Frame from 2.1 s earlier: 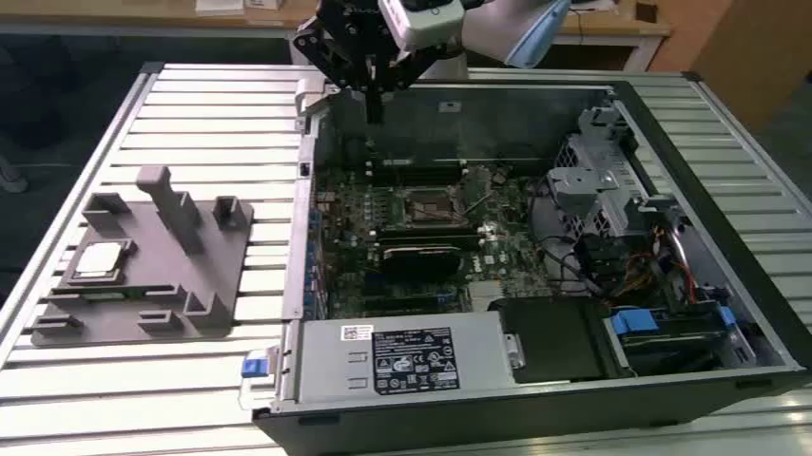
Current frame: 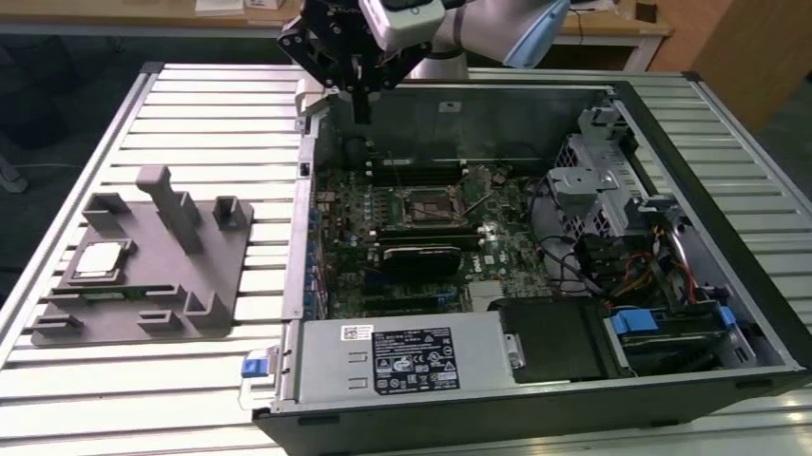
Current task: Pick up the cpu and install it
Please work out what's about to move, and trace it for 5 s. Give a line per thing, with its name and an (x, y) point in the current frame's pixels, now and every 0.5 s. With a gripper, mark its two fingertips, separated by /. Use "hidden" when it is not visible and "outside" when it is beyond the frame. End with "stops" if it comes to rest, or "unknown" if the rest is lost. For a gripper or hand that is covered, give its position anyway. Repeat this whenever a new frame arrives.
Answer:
gripper: (362, 120)/(361, 120) (357, 120)/(357, 120) (351, 120)/(351, 120) (345, 120)/(345, 120) (339, 120)/(338, 120) (332, 120)/(332, 120) (326, 120)/(325, 120) (320, 120)/(319, 120) (311, 120)/(311, 120) (303, 120)/(303, 120) (296, 120)/(295, 120)

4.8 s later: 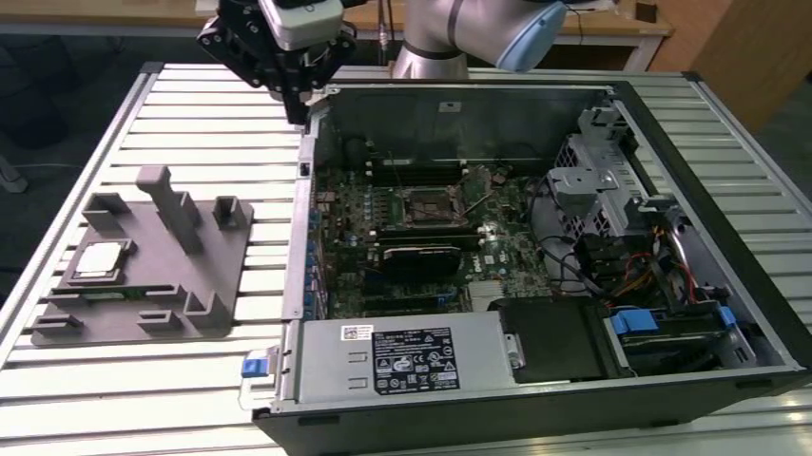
gripper: (298, 120)/(298, 120) (290, 120)/(290, 120) (282, 120)/(281, 120) (273, 120)/(272, 120) (264, 120)/(264, 120) (255, 120)/(254, 120) (245, 120)/(244, 120) (234, 120)/(233, 120) (223, 120)/(222, 120) (213, 120)/(213, 120) (203, 121)/(202, 120)

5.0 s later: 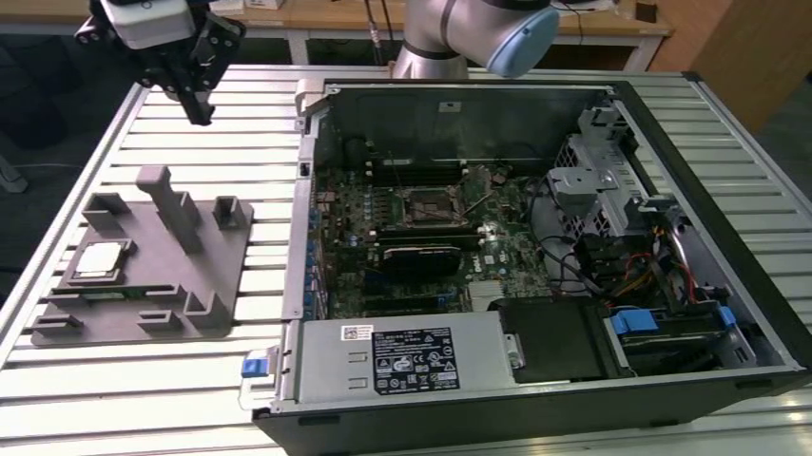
gripper: (203, 121)/(202, 120) (193, 121)/(192, 121) (183, 121)/(182, 121) (174, 122)/(173, 122) (167, 123)/(166, 123) (161, 124)/(160, 124) (156, 125)/(155, 125) (151, 126)/(150, 126) (148, 126)/(147, 126) (144, 127)/(143, 127) (140, 127)/(139, 127)

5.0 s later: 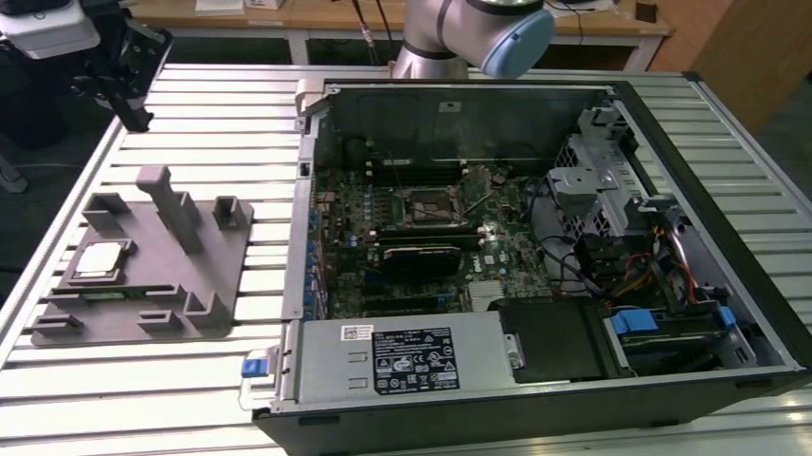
gripper: (140, 127)/(139, 127) (136, 128)/(135, 128) (131, 131)/(131, 131) (126, 137)/(125, 137) (120, 141)/(120, 141) (116, 144)/(115, 144) (112, 147)/(112, 147) (109, 151)/(108, 151) (107, 156)/(107, 156) (106, 160)/(105, 160) (105, 164)/(105, 164)

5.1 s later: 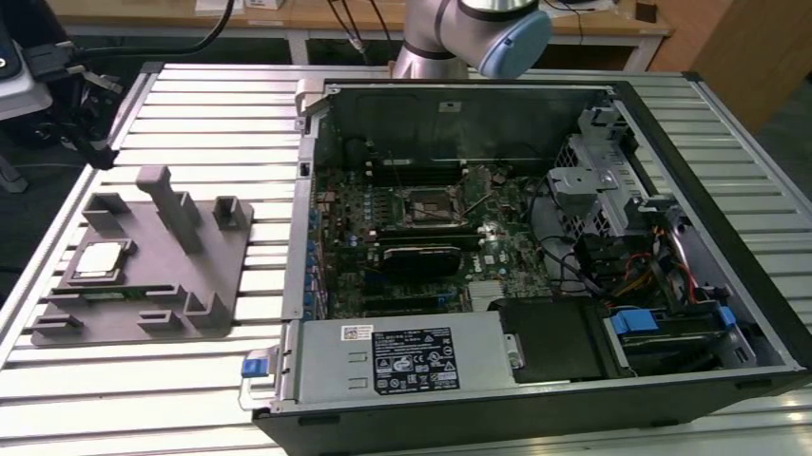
gripper: (105, 165)/(105, 164) (104, 169)/(104, 169) (103, 173)/(102, 173) (98, 178)/(98, 177) (92, 181)/(92, 181) (90, 183)/(90, 183) (90, 183)/(90, 183) (89, 183)/(88, 183) (87, 186)/(86, 186) (87, 190)/(86, 190) (86, 194)/(86, 194)

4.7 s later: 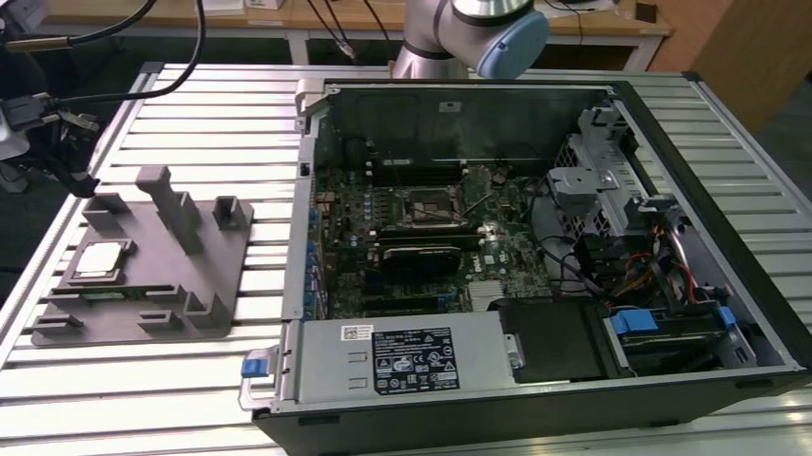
gripper: (87, 192)/(86, 192) (85, 196)/(85, 196) (82, 199)/(81, 199) (79, 203)/(78, 203) (77, 209)/(77, 209) (78, 214)/(77, 214) (79, 221)/(79, 221) (81, 227)/(81, 227) (83, 233)/(82, 232) (85, 238)/(85, 238) (88, 243)/(88, 243)

